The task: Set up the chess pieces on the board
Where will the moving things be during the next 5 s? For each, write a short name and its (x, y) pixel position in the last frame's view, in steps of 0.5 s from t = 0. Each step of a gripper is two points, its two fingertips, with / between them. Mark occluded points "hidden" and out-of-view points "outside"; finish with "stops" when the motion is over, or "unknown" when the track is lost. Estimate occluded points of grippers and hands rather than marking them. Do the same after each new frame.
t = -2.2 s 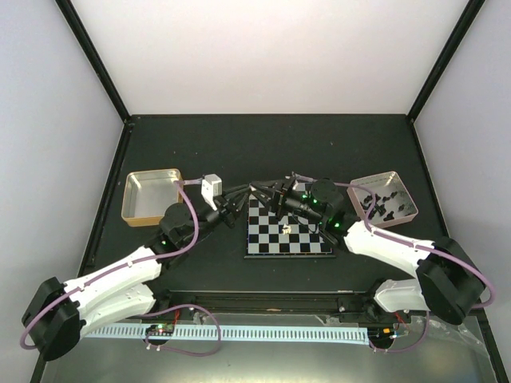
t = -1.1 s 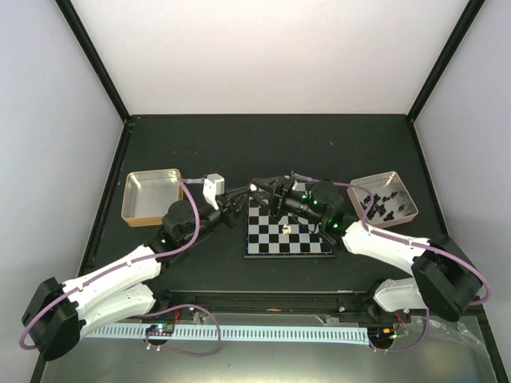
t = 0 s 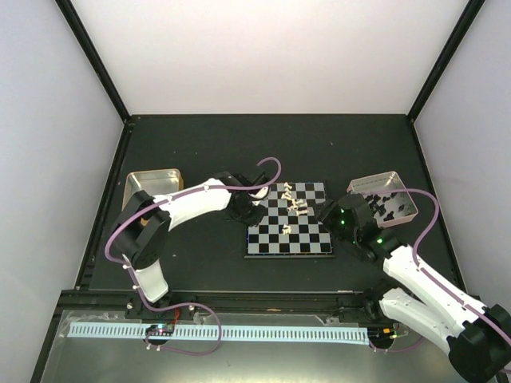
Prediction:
robot's left gripper: (253, 221)/(256, 223) (248, 224)/(256, 227) (252, 227)/(254, 228) (258, 205)/(260, 206) (254, 205)/(255, 206) (252, 204)/(254, 205) (249, 204)/(254, 206) (247, 203)/(257, 207) (255, 202)/(268, 208) (281, 228)/(288, 233) (281, 228)/(288, 233)
robot's right gripper: (315, 206)/(326, 217) (316, 206)/(327, 217) (316, 207)/(327, 218) (316, 209)/(328, 220) (317, 211)/(328, 221) (316, 210)/(328, 221) (316, 211)/(327, 221) (315, 211)/(327, 221) (307, 216)/(322, 222) (311, 221)/(325, 227) (313, 219)/(326, 226)

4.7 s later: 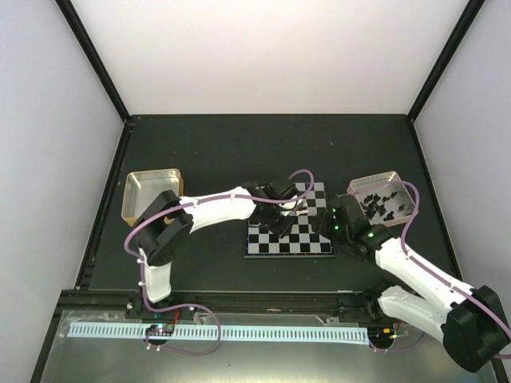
robot's left gripper: (281, 228)/(289, 233) (279, 230)/(285, 234) (281, 230)/(285, 233) (280, 231)/(283, 233) (284, 230)/(287, 232) (284, 228)/(288, 231) (245, 204)/(259, 210) (193, 191)/(215, 195) (180, 204)/(203, 207) stops
robot's right gripper: (312, 220)/(325, 226) (314, 219)/(327, 226) (311, 220)/(324, 226) (290, 225)/(301, 231) (288, 225)/(292, 229) (290, 223)/(291, 224) (294, 216)/(294, 216) (262, 209)/(263, 208) (256, 227)/(257, 226) (253, 234)/(254, 234) (249, 237)/(258, 232)

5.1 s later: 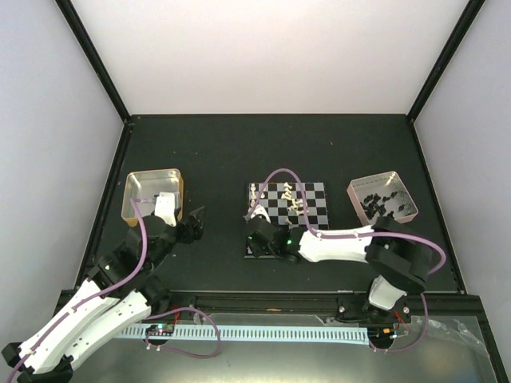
white chess pawn: (295, 205) hidden hidden hidden (284, 207) hidden (262, 214) hidden (248, 211) (250, 209) (253, 208)
robot's left gripper: (180, 206)/(204, 209) (187, 206)/(211, 209) (197, 207)/(220, 211) (199, 208)/(222, 212) (199, 209)/(222, 213) (206, 210)/(228, 215) (235, 210)/(250, 218) (248, 207)/(256, 212) (245, 211)/(251, 215) (245, 211)/(248, 213) (246, 210)/(247, 211)
robot's right gripper: (248, 236)/(260, 230) (276, 211)/(289, 211) (281, 219)/(290, 217) (284, 223)/(290, 220) (285, 220)/(290, 218) (281, 219)/(284, 218) (260, 209)/(261, 211) (250, 209)/(250, 212) (248, 206)/(248, 209) (248, 206)/(248, 209) (255, 204)/(257, 217)

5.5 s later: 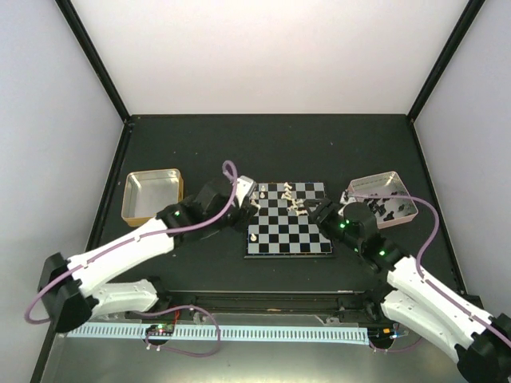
robot's left gripper: (254, 208)/(255, 209) (269, 203)/(270, 204) (263, 208)/(264, 208) (262, 203)/(264, 203) (261, 203)/(263, 204) (261, 203)/(263, 204) (260, 202)/(265, 204) (252, 188)/(261, 191) (201, 186)/(222, 195) (192, 185)/(216, 193) (192, 185)/(216, 193)
robot's right gripper: (305, 202)/(313, 213) (318, 212)/(330, 221) (318, 213)/(331, 222) (318, 213)/(331, 223) (318, 213)/(330, 223) (318, 215)/(330, 224) (318, 215)/(330, 224) (314, 213)/(329, 220) (300, 203)/(311, 206) (295, 209)/(306, 211) (301, 214)/(313, 215)

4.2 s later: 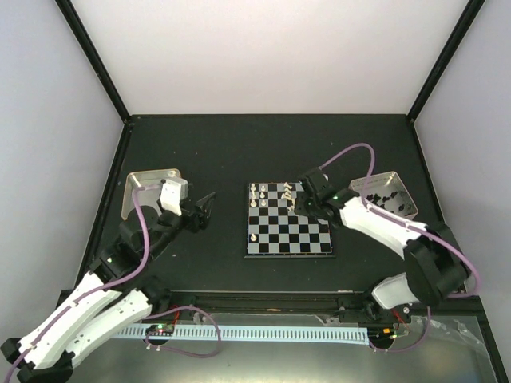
tall white chess piece: hidden hidden hidden hidden hidden (285, 201) (273, 214) (272, 221) (271, 222) (257, 214) (248, 209)
robot's left gripper: (193, 185)/(215, 194) (192, 185)/(216, 193) (193, 185)/(217, 193) (196, 186)/(220, 194) (215, 191)/(237, 199) (243, 192)/(258, 200) (262, 199)/(267, 205) (270, 211)/(272, 214) (270, 215)/(270, 216) (260, 205)/(261, 206) (250, 212)/(252, 212)
robot's right gripper: (297, 204)/(308, 206) (296, 211)/(307, 213) (301, 214)/(314, 216) (305, 215)/(314, 217) (312, 219)/(316, 220) (284, 205)/(288, 203) (275, 225)/(275, 221) (273, 228)/(273, 223) (271, 227)/(271, 223) (270, 225)/(277, 209) (288, 210)/(304, 205)

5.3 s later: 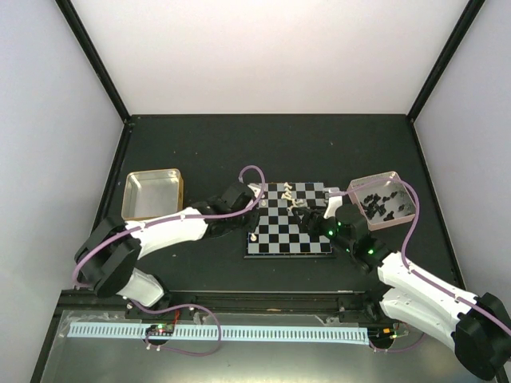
white chess piece: (292, 209) (292, 209) (292, 209) (292, 209) (292, 209) hidden hidden (279, 212) (271, 208) (269, 206) (268, 221)
robot's left gripper: (256, 215)/(258, 216) (254, 214)/(255, 215) (249, 215)/(258, 218) (240, 198)/(257, 204) (199, 181)/(222, 190) (192, 185)/(217, 196) (191, 186)/(216, 197) (191, 186)/(217, 197) (203, 191)/(227, 201) (240, 198)/(256, 208) (261, 202)/(269, 208)
robot's right gripper: (293, 209)/(310, 208) (293, 209)/(310, 208) (293, 209)/(310, 208) (295, 207)/(312, 209) (286, 194)/(297, 195) (293, 202)/(298, 202) (292, 204)/(297, 204) (291, 205)/(296, 205) (288, 197)/(292, 196) (270, 213)/(272, 210) (270, 228)/(270, 225)

